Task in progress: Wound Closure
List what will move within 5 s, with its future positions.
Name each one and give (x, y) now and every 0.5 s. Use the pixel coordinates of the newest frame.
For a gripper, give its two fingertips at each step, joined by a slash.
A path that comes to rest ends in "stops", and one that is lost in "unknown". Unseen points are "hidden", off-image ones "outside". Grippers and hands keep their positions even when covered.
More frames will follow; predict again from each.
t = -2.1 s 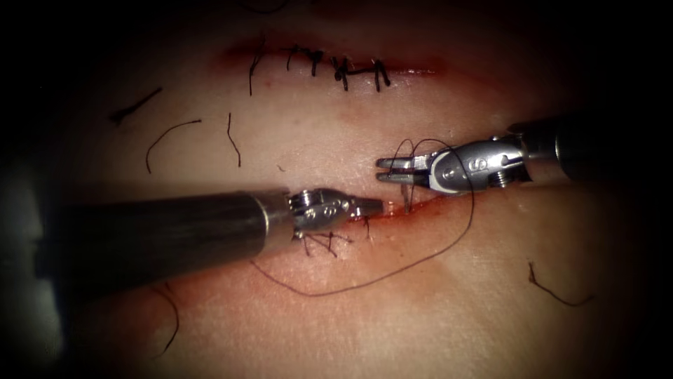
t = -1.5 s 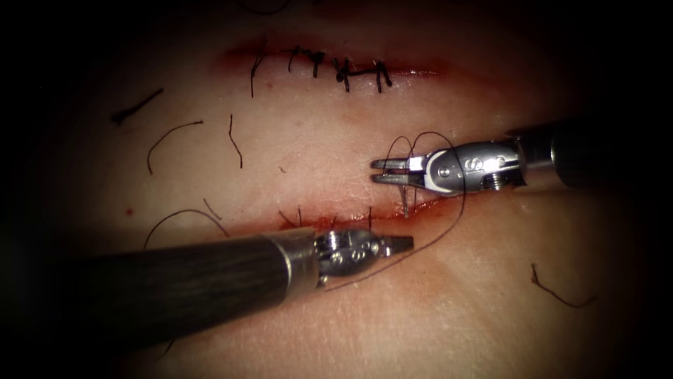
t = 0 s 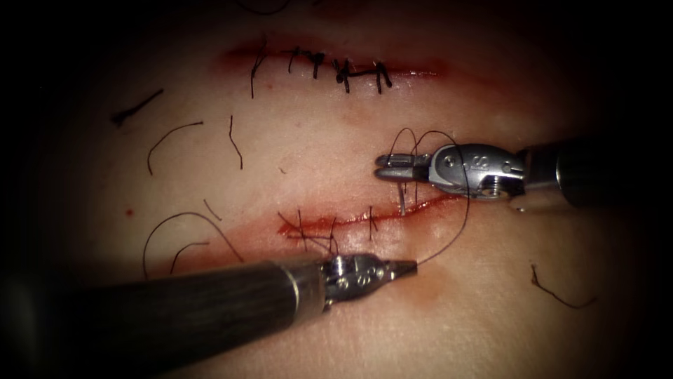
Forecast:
right gripper: (376, 161)/(375, 173) (377, 159)/(377, 171) (378, 158)/(378, 169) (380, 155)/(381, 166) (385, 149)/(387, 161) (390, 147)/(391, 165) (393, 149)/(393, 182) (390, 150)/(389, 192) (377, 147)/(374, 191) (373, 164)/(373, 174) (391, 164)/(390, 175)

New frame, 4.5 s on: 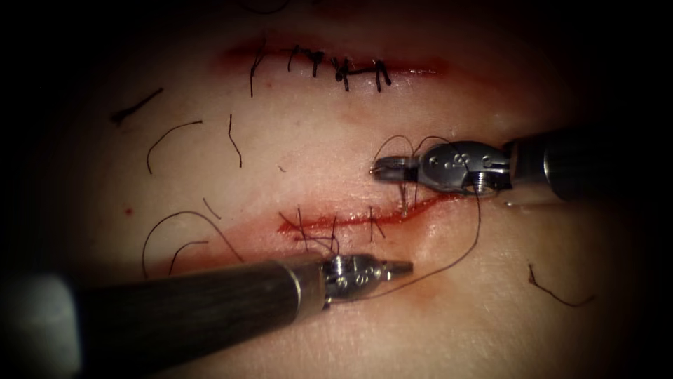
curved metal suture needle: (396, 183) (403, 183) (412, 185) (408, 191) (404, 193) (404, 192) (407, 191) (404, 193) (401, 195) (399, 201) (402, 221)
right gripper: (373, 164)/(373, 174) (391, 164)/(390, 175) (394, 159)/(395, 168) (389, 169)/(390, 181) (384, 173)/(387, 184) (385, 171)/(388, 182) (387, 169)/(391, 181) (384, 174)/(388, 185) (379, 176)/(384, 186) (376, 182)/(380, 191) (376, 200)/(381, 208)

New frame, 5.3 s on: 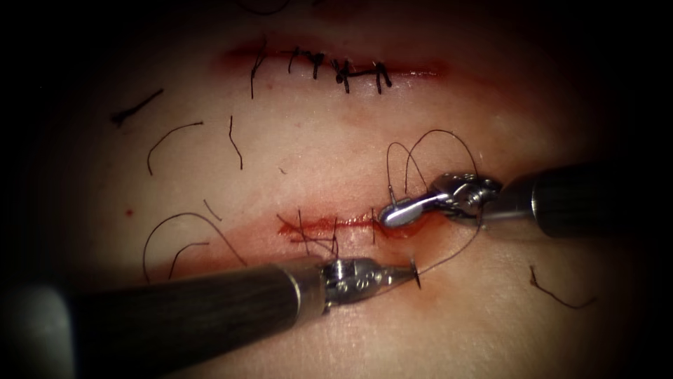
curved metal suture needle: (405, 237) (404, 235) (400, 226) (402, 236) (405, 245) (408, 258) (405, 241) stops
long black suture thread: (333, 237) (334, 237) (333, 237) (336, 241) (339, 245) (340, 247) (341, 244) (346, 251) stops
left gripper: (413, 271)/(413, 278) (412, 271)/(412, 278) (407, 266)/(407, 274) (407, 266)/(407, 273) (406, 265)/(406, 273) (406, 265)/(406, 273) (401, 265)/(401, 274) (406, 262)/(408, 286) (409, 253)/(413, 283) (412, 245)/(419, 280) (422, 243)/(428, 279)
right gripper: (379, 215)/(384, 222) (382, 214)/(386, 221) (380, 195)/(394, 217) (379, 195)/(389, 211) (379, 196)/(383, 205) (376, 205)/(380, 212) (412, 184)/(423, 211) (428, 224)/(436, 254) (458, 255)/(469, 286) (488, 285)/(502, 319) (513, 302)/(528, 338)

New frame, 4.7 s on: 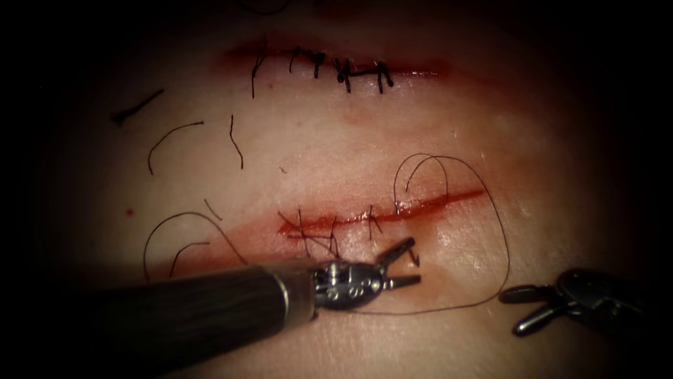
curved metal suture needle: (407, 239) (407, 241) (411, 232) (412, 188) (402, 121) (327, 87) (315, 84) (303, 80) (297, 89) (345, 86) (339, 80)
long black suture thread: (345, 249) (344, 248) (334, 248) (312, 243) (293, 225) (297, 218) (295, 214) (293, 210) (384, 242) (421, 258) (434, 234)
left gripper: (413, 241)/(421, 279) (420, 249)/(425, 276) (421, 250)/(425, 267) (425, 211)/(429, 232) (415, 142)/(422, 166) (341, 98)/(348, 123) (330, 91)/(337, 116) (319, 85)/(326, 109) (314, 93)/(322, 116) (318, 91)/(324, 113) (313, 84)/(320, 107)
right gripper: (501, 297)/(515, 332) (519, 303)/(533, 340) (526, 309)/(538, 348) (521, 313)/(533, 354) (514, 312)/(527, 352) (482, 263)/(483, 308) (445, 250)/(446, 279) (409, 237)/(409, 250) (413, 285)/(413, 292) (437, 376)/(439, 378) (477, 314)/(464, 361)

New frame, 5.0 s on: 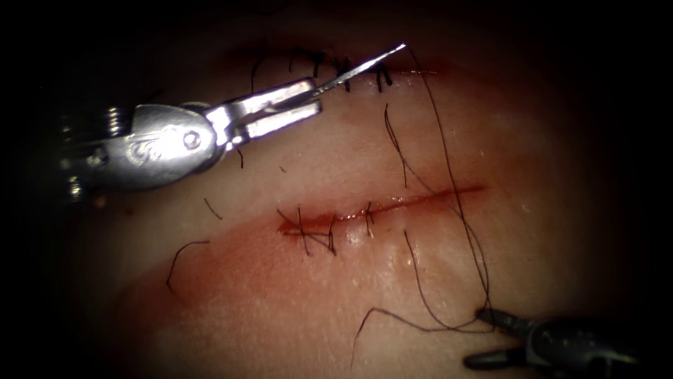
curved metal suture needle: (339, 80) (295, 75) (264, 71) (259, 68) (259, 67) (258, 67) (257, 66) (254, 66) stops
long black suture thread: (434, 234) (408, 216) (378, 201) (369, 197) (366, 196) (371, 219) (375, 242) (364, 239) (352, 236) (344, 233) (341, 232)
left gripper: (313, 84)/(320, 107) (271, 79)/(277, 99) (241, 76)/(247, 94) (236, 74)/(242, 91) (236, 74)/(242, 91) (235, 73)/(240, 90) (233, 72)/(239, 89) (231, 72)/(236, 89) stops
right gripper: (477, 314)/(464, 361) (504, 288)/(493, 339) (467, 255)/(460, 303) (420, 247)/(416, 278) (401, 259)/(401, 265) outside outside outside outside (579, 266)/(570, 315) (495, 238)/(486, 285)

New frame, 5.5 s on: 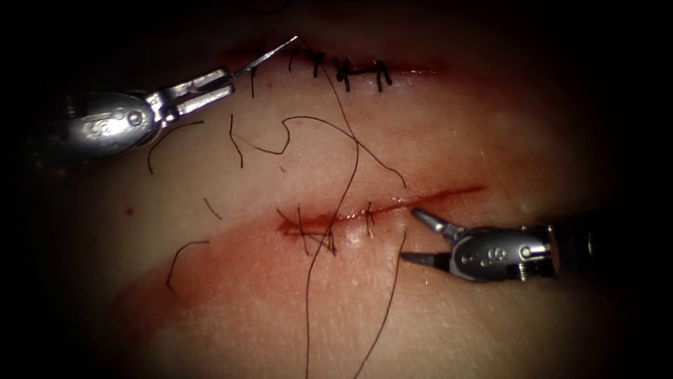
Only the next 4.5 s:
curved metal suture needle: (250, 66) (250, 66) (250, 66) (249, 66) (247, 65) (247, 65) (205, 134) (146, 216) (159, 261) hidden
long black suture thread: (339, 231) (340, 226) (342, 222) (345, 235) (348, 247) (357, 246) (354, 258) (336, 274) (334, 286) (331, 293)
left gripper: (226, 72)/(232, 89) (226, 72)/(232, 89) (226, 72)/(232, 89) (224, 72)/(231, 89) (223, 72)/(229, 89) (223, 72)/(229, 89) (182, 141)/(188, 157) (124, 227)/(130, 243) (135, 274)/(140, 291) outside
right gripper: (412, 211)/(402, 256) (406, 225)/(401, 252) (400, 240)/(400, 247) outside outside outside outside outside outside (534, 368)/(534, 378)

